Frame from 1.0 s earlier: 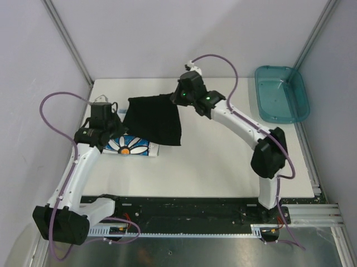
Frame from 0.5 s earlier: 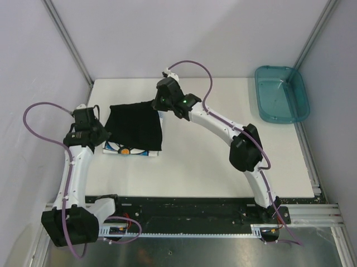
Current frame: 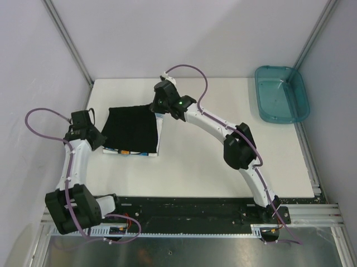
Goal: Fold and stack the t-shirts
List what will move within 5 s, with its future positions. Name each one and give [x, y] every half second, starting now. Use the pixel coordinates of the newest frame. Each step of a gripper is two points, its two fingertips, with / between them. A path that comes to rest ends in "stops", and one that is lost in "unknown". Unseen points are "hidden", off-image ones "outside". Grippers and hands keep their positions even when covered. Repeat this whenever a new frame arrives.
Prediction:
folded black t-shirt: [132, 129] [133, 131] [133, 132] [133, 132] [133, 132] [133, 132] [129, 136] [119, 144] [110, 152] stops
folded white t-shirt with blue daisy print: [133, 133] [133, 133] [133, 133] [133, 133] [133, 133] [133, 133] [130, 137] [120, 144] [112, 151] stops
robot's left gripper: [101, 143]/[101, 143] [103, 149]/[103, 149] [95, 139]/[105, 131] [146, 120]/[157, 119] [160, 106]/[173, 111] [153, 110]/[165, 116] [150, 116]/[161, 123] [138, 128]/[150, 133] [128, 132]/[141, 136] [130, 129]/[146, 132] [168, 114]/[186, 119]
robot's right gripper: [152, 108]/[152, 108] [157, 109]/[162, 110] [172, 109]/[180, 111] [194, 116]/[201, 118] [199, 114]/[206, 117] [202, 113]/[208, 116] [202, 116]/[207, 118] [202, 124]/[206, 126] [200, 126]/[204, 127] [200, 125]/[206, 127] [207, 110]/[217, 114]

